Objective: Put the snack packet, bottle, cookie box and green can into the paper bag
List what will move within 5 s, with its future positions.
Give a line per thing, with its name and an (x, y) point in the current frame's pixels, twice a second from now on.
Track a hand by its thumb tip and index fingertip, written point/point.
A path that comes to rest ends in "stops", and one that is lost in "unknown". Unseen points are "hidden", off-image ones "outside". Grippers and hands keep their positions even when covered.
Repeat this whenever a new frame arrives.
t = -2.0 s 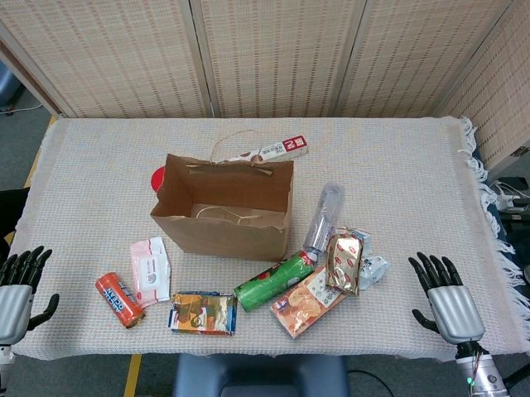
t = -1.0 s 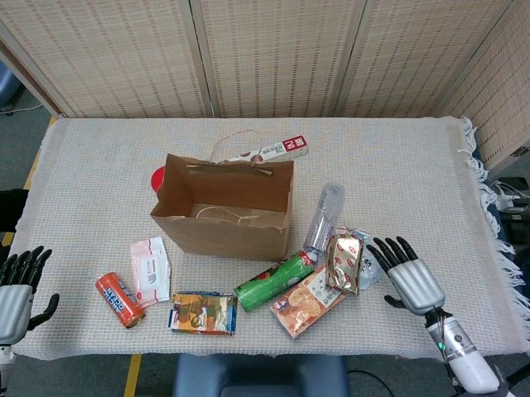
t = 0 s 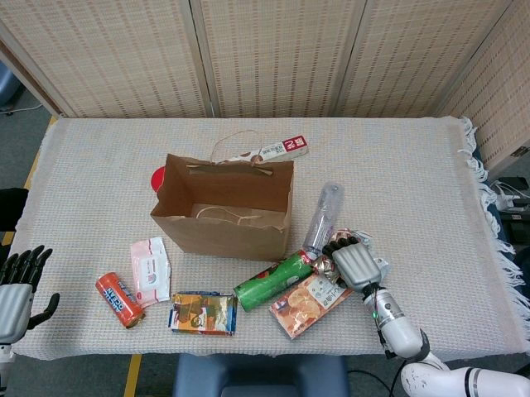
gold foil snack packet: (335, 258) (344, 246) (341, 192) (252, 194) (221, 207) (224, 214) stops
pale blue snack packet: (364, 260) (364, 261) (364, 261) (364, 261) (364, 261) (364, 261) (364, 261) (364, 261) (362, 261) (360, 259) (369, 231)
right robot hand: (338, 281)/(324, 251) (347, 261)/(338, 236) (344, 214)/(335, 181) (262, 212)/(250, 179) (230, 216)/(211, 169) (269, 206)/(258, 144) (367, 241)/(373, 182) (373, 274)/(370, 219) (362, 280)/(359, 229) (359, 272)/(356, 236) (365, 245)/(366, 209)

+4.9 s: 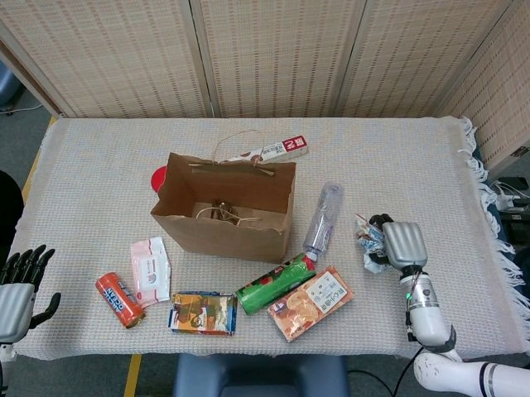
pale blue snack packet: (373, 243) (349, 182) (274, 181) (251, 188) (247, 212) (246, 218) stops
clear plastic bottle: (323, 220) (323, 220) (323, 220) (323, 220) (323, 220) (323, 220) (323, 220) (323, 220) (323, 220) (320, 219) (349, 206)
right robot hand: (371, 256)/(370, 222) (342, 202)/(347, 159) (274, 200)/(272, 155) (254, 206)/(250, 163) (268, 202)/(266, 141) (334, 223)/(328, 162) (361, 237)/(347, 190) (329, 239)/(309, 212) (321, 245)/(305, 213) (311, 240)/(299, 221) (339, 230)/(327, 203)

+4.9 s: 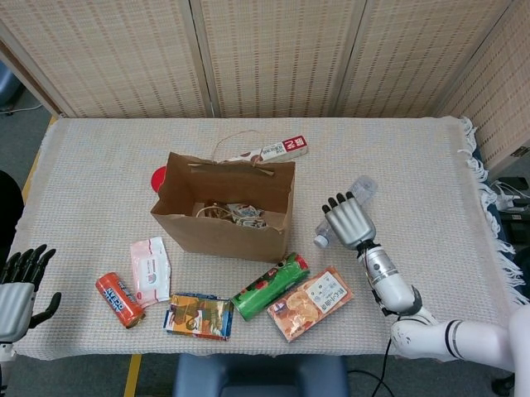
clear plastic bottle: (346, 211) (366, 171) (291, 177) (281, 166) (293, 153) (281, 164) (260, 198) (251, 225) stops
right robot hand: (335, 233)/(324, 208) (363, 208)/(349, 164) (293, 216)/(271, 173) (284, 196)/(251, 173) (294, 178)/(253, 170) (289, 188)/(247, 184) (284, 187)/(224, 173) (303, 197)/(248, 171) (340, 246)/(314, 197) (373, 312)/(341, 261) (356, 317)/(324, 269)

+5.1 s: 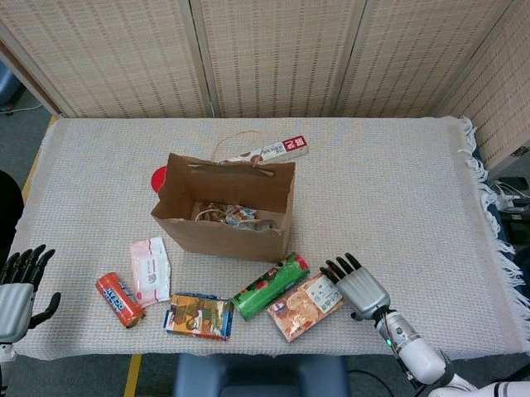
orange and blue cookie box: (310, 304) (310, 304) (310, 304) (308, 303) (312, 269) (295, 217) (265, 186) (255, 178) (253, 180) (262, 197) (264, 206)
right robot hand: (353, 316)/(321, 269) (348, 314)/(317, 268) (339, 313)/(309, 267) (337, 311)/(315, 271) (344, 282)/(323, 234) (337, 232)/(317, 177) (302, 198)/(283, 153) (282, 188)/(257, 141) (287, 184)/(261, 132) (325, 203)/(301, 149) (348, 285)/(313, 238)

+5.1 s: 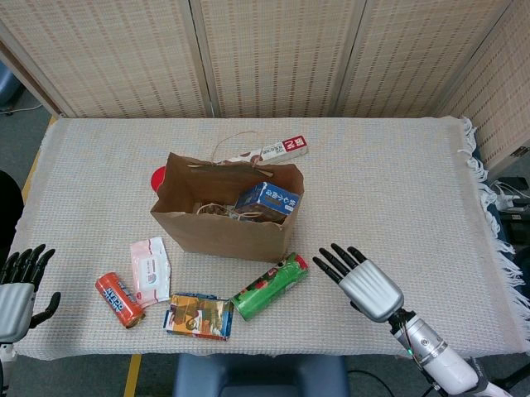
orange and blue cookie box: (264, 207) (264, 207) (264, 207) (264, 207) (264, 207) (264, 207) (264, 207) (264, 209) (263, 214) (260, 217) (258, 218)
green can with red lid: (270, 286) (270, 286) (272, 288) (276, 293) (301, 287) (324, 240) (279, 193) (233, 186) (225, 194) stops
right robot hand: (351, 304)/(314, 259) (309, 309)/(279, 280) (282, 305)/(257, 279) (273, 311)/(251, 286) (294, 305)/(273, 276) (314, 262)/(299, 224) (269, 217)/(256, 172) (224, 210)/(210, 165) (216, 212)/(205, 167) (239, 211)/(225, 157) (308, 245)/(297, 192)

